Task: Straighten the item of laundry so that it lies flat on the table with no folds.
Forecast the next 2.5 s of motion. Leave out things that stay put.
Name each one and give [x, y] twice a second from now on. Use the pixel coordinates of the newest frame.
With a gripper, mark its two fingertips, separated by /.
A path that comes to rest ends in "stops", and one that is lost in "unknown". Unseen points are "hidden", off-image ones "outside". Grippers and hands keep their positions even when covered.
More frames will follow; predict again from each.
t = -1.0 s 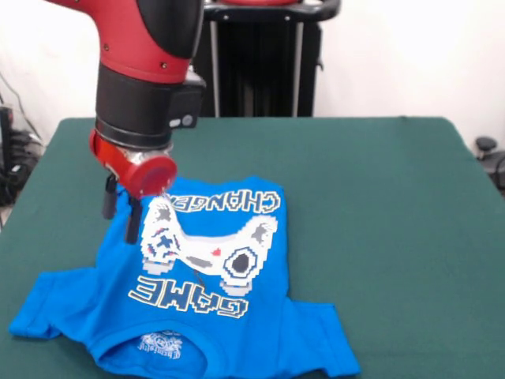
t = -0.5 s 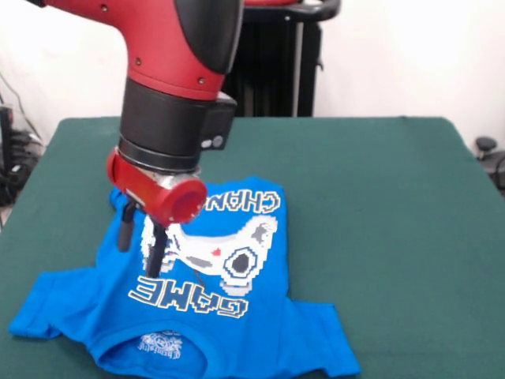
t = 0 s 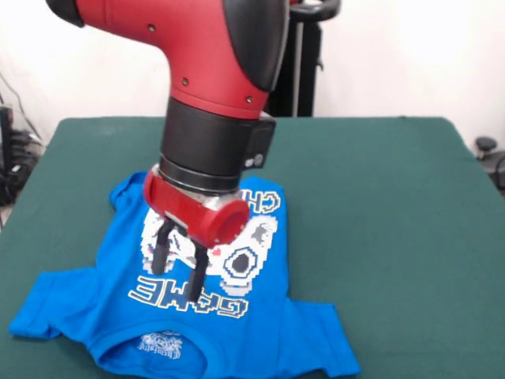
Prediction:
gripper: [175, 294]/[151, 273] [226, 321]/[200, 301] [264, 331]/[237, 310] [279, 334]/[251, 313] [278, 341]/[249, 320] [278, 348]/[248, 326]

